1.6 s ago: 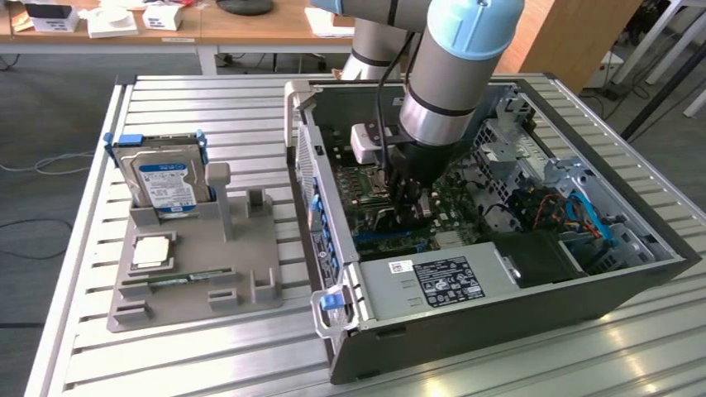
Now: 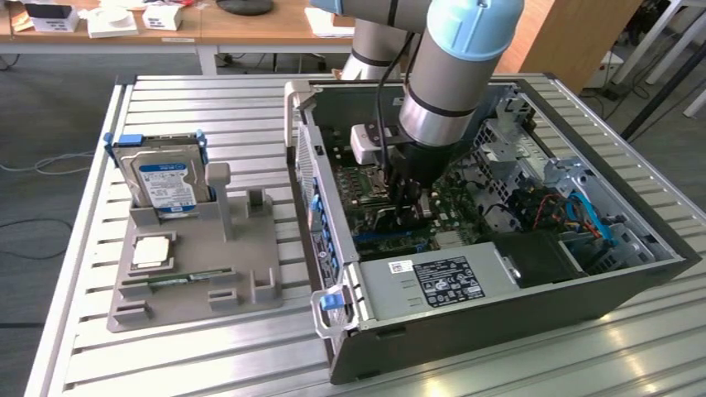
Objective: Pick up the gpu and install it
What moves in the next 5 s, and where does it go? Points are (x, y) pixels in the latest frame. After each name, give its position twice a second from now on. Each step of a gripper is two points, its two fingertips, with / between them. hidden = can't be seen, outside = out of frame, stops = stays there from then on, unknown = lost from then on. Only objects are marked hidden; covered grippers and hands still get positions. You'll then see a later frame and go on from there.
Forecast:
black robot gripper: (400, 223)/(399, 215) (400, 223)/(399, 215) (400, 223)/(399, 215) (400, 223)/(399, 215) (401, 226)/(398, 210) (402, 226)/(399, 205) (403, 220)/(400, 199) (406, 213)/(401, 193) (406, 210)/(402, 190) stops

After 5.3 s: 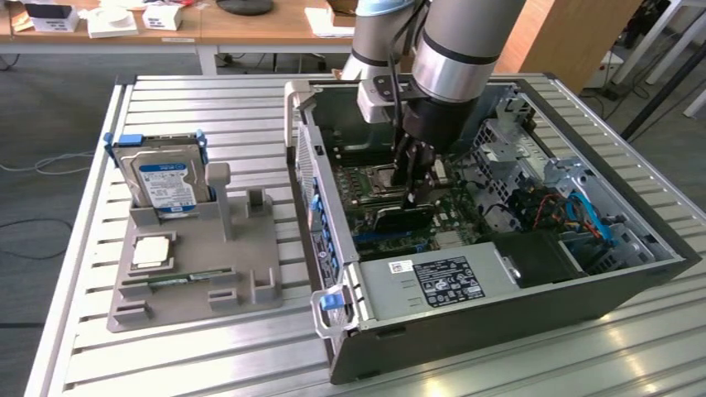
black robot gripper: (408, 204)/(404, 184) (408, 202)/(404, 186) (407, 199)/(404, 188) (406, 197)/(405, 191) (406, 195)/(405, 192) (406, 195)/(405, 192) (394, 195)/(393, 192) (384, 196)/(383, 192) (374, 196)/(374, 193) stops

